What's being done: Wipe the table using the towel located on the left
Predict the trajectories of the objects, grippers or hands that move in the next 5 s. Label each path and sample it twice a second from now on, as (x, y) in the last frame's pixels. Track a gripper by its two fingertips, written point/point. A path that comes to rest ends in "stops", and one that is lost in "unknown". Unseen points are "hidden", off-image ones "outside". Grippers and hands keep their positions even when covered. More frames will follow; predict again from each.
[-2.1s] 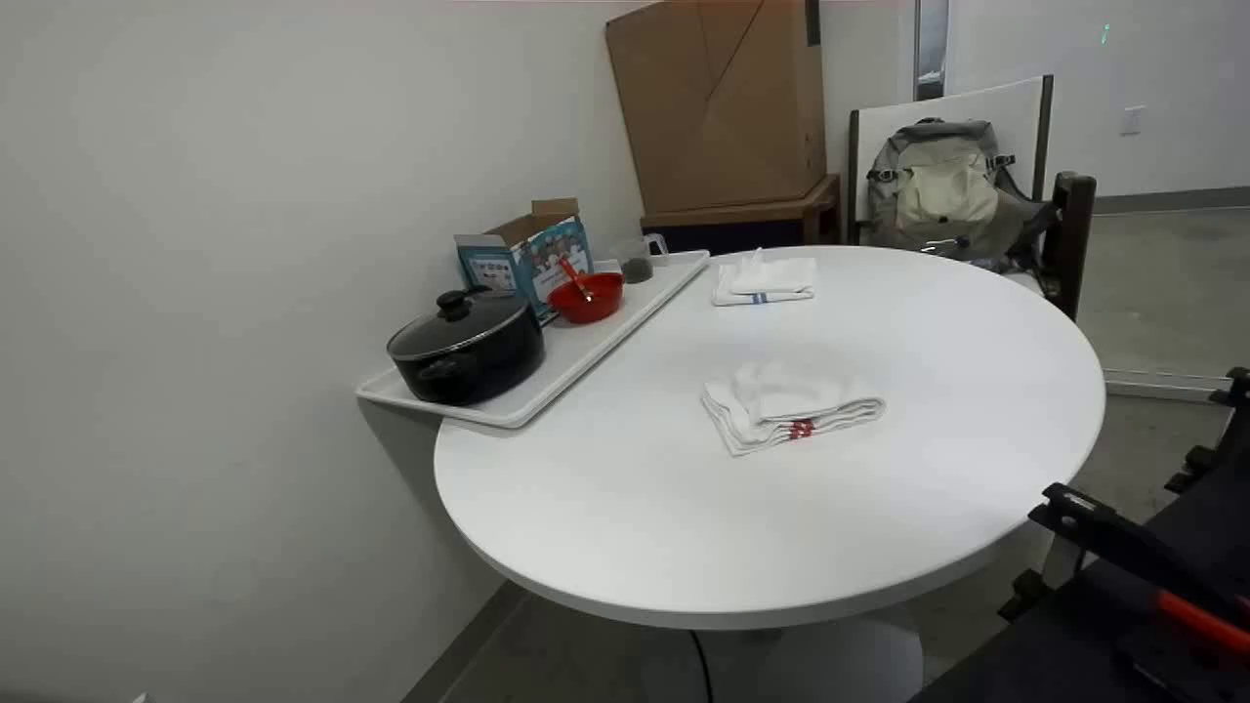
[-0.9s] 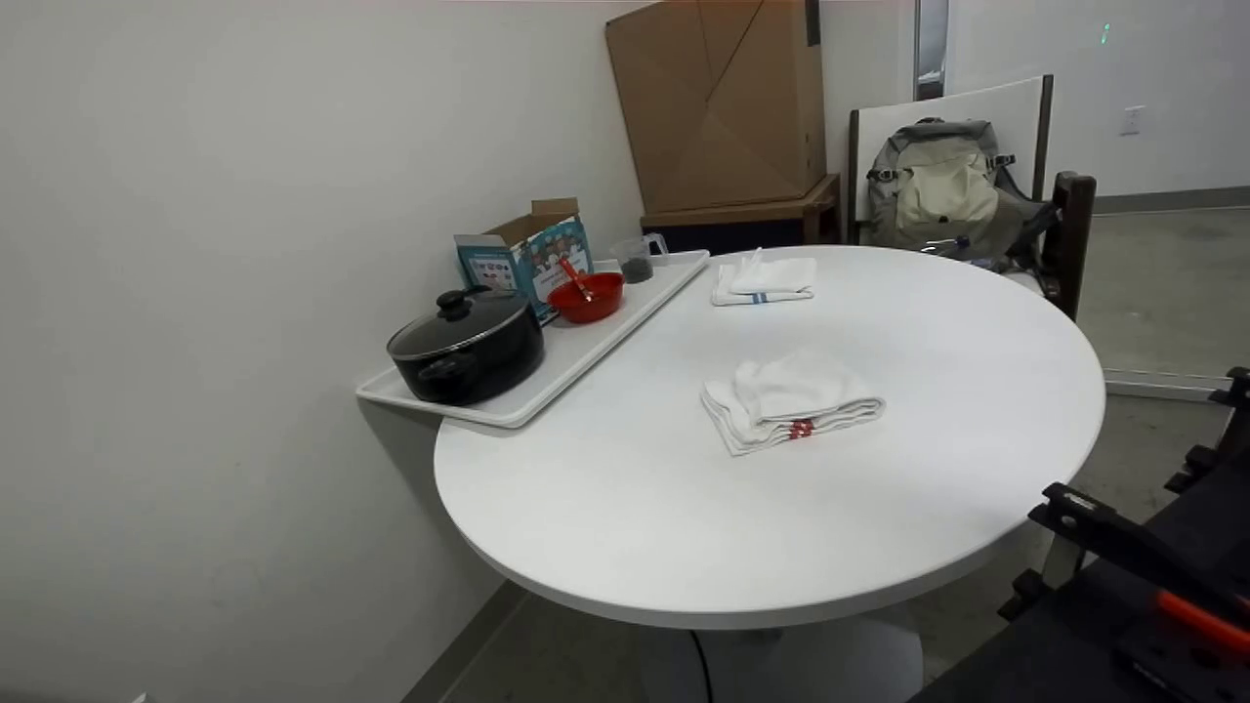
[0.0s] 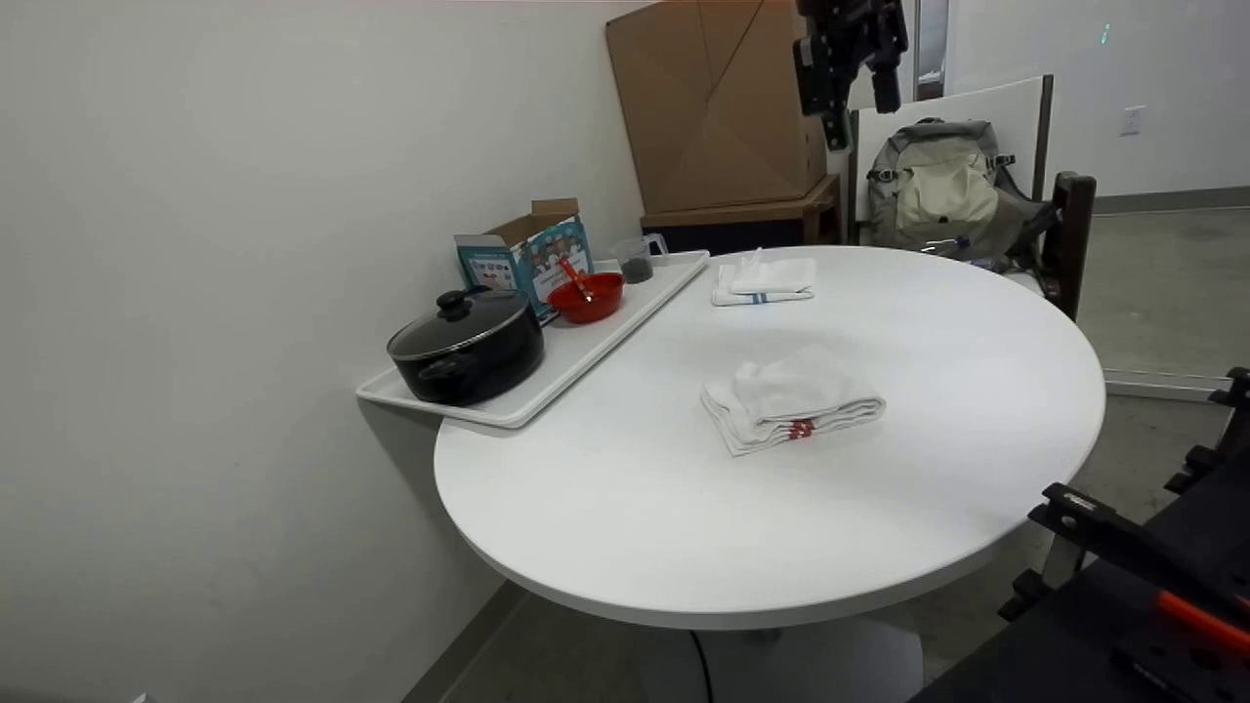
white towel with red stripes: (791, 404) (791, 404) (791, 404) (791, 404) (791, 403) (791, 402) (791, 397) (786, 392) (757, 399) (706, 401) (662, 410)
gripper: (888, 111)/(846, 151) (870, 177)/(839, 218) (844, 230)/(819, 270) (827, 276)/(810, 315) (817, 324)/(807, 366) (810, 345)/(806, 385) (807, 368)/(806, 389) (802, 382)/(802, 384) (772, 386)/(772, 390) (712, 382)/(712, 385) (671, 399)/(672, 403)

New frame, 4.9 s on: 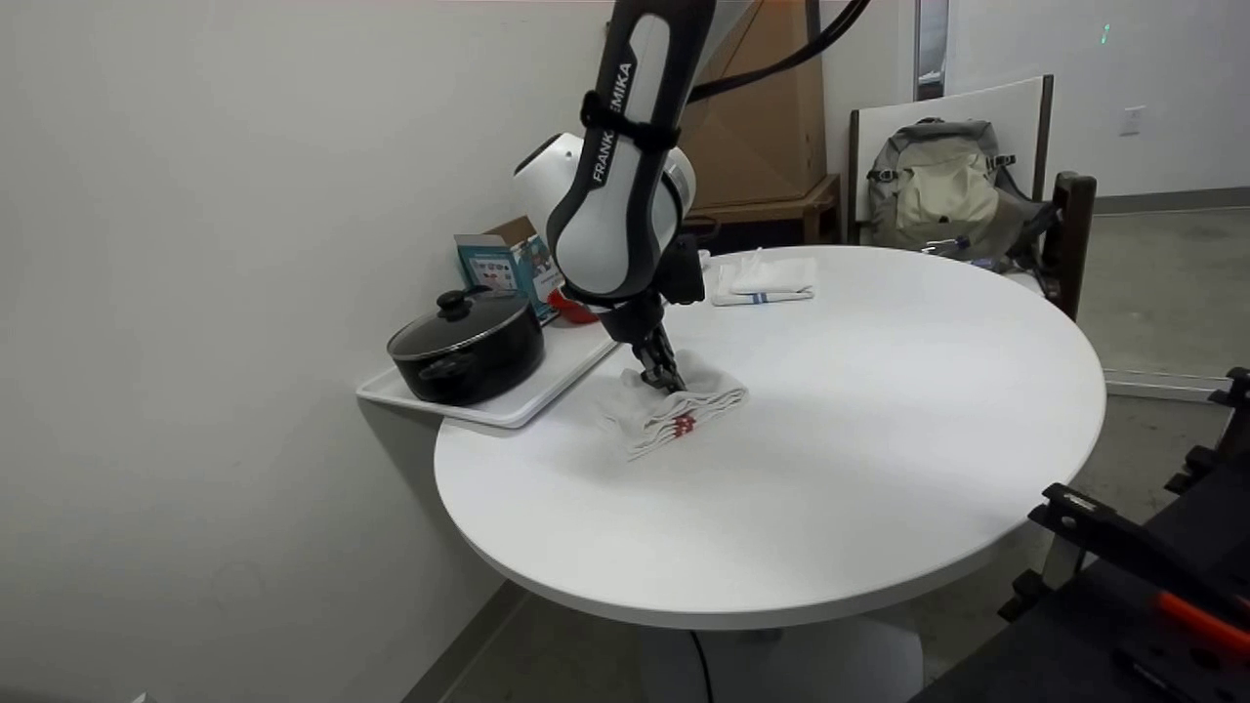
white towel with red stripes: (668, 402) (645, 432) (699, 451) (822, 434) (909, 367) (875, 339) (779, 348) (691, 378) (658, 415) (691, 447) (752, 424)
gripper: (680, 393)/(681, 396) (651, 419)/(652, 422) (694, 435)/(696, 439) (838, 423)/(840, 427) (940, 345)/(940, 349) (897, 302)/(897, 305) (780, 329)/(780, 332) (693, 352)/(693, 356) (659, 408)/(660, 411) (693, 435)/(694, 439) (785, 437)/(787, 441)

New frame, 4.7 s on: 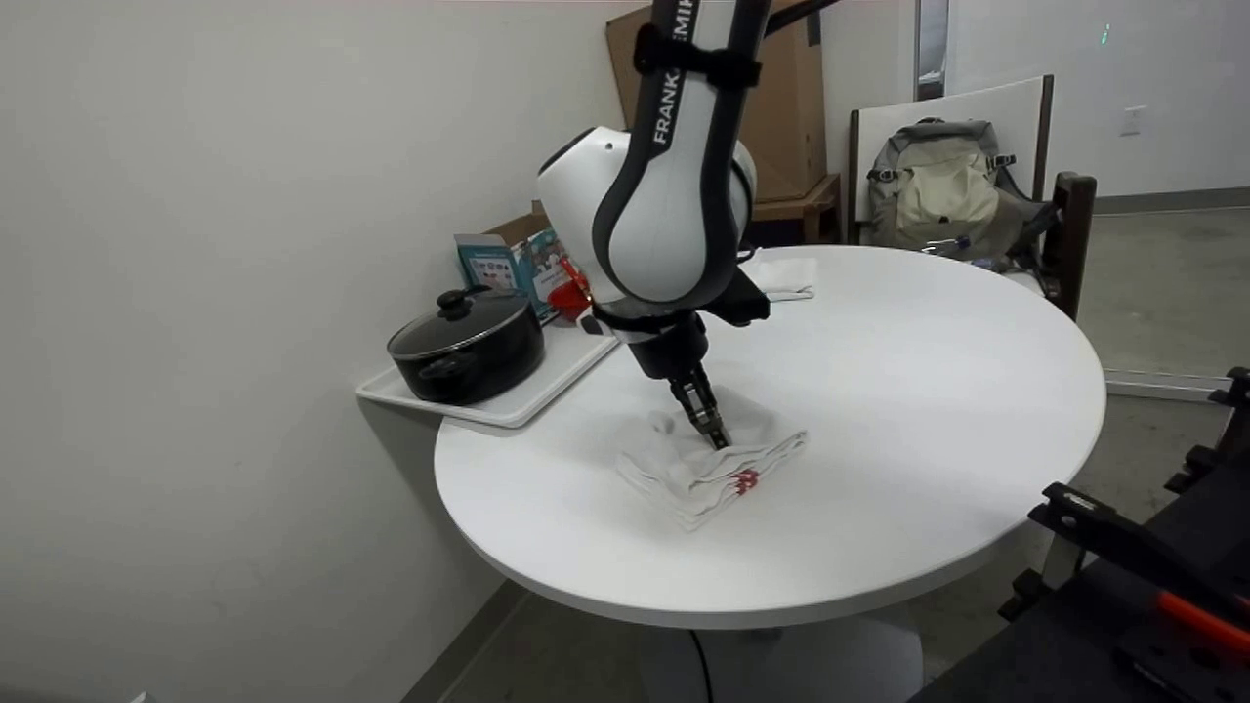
white towel with red stripes: (709, 457) (774, 407) (839, 358) (876, 320) (805, 328) (734, 337) (690, 348) (687, 363) (682, 387) (759, 381) (837, 375)
gripper: (722, 442)/(724, 446) (820, 419)/(822, 422) (931, 335)/(931, 338) (879, 300)/(879, 303) (773, 296)/(772, 299) (695, 288)/(694, 291) (702, 345)/(702, 348) (689, 357)/(689, 360) (686, 380)/(686, 383) (760, 376)/(761, 379) (851, 361)/(852, 363)

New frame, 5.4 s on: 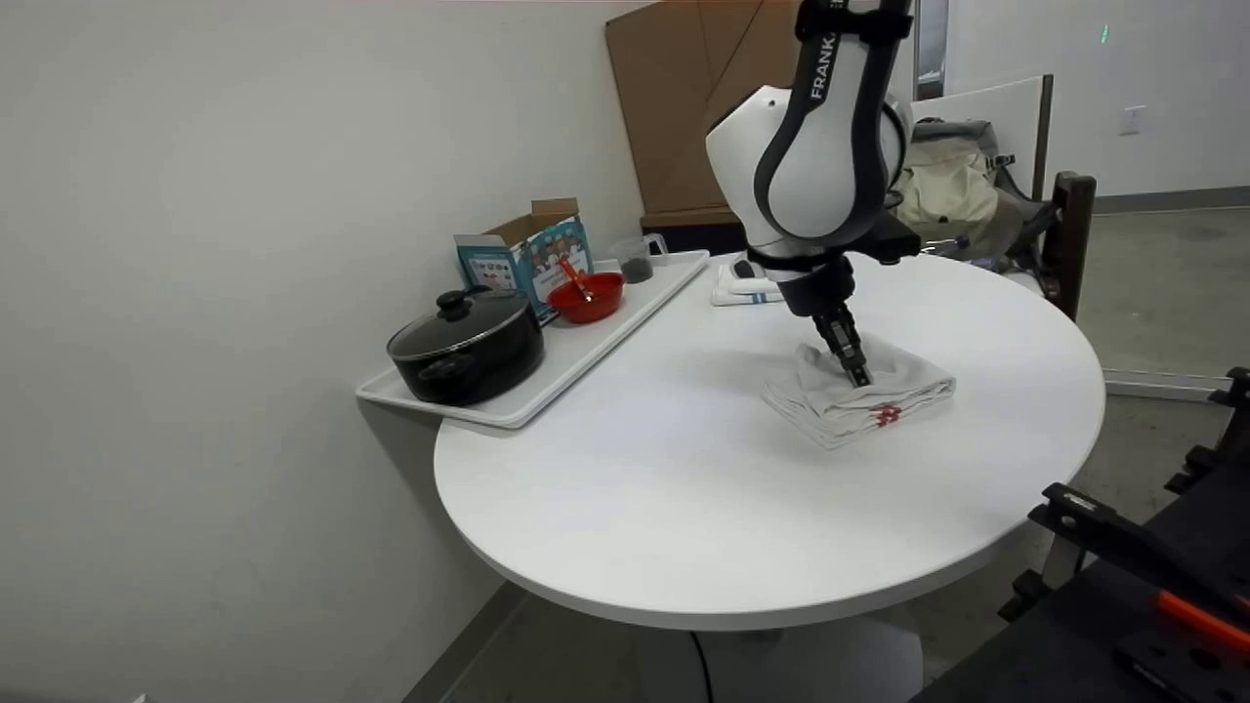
white towel with red stripes: (857, 391) (791, 424) (725, 412) (732, 366) (814, 326) (825, 367) (830, 399) (803, 373) (775, 348) (849, 329) (895, 332)
gripper: (862, 382)/(863, 385) (803, 420)/(805, 423) (727, 385)/(728, 388) (737, 342)/(737, 345) (820, 308)/(820, 311) (866, 325)/(867, 327) (831, 396)/(833, 399) (757, 391)/(759, 395) (775, 329)/(775, 332) (856, 299)/(855, 302) (906, 316)/(906, 319)

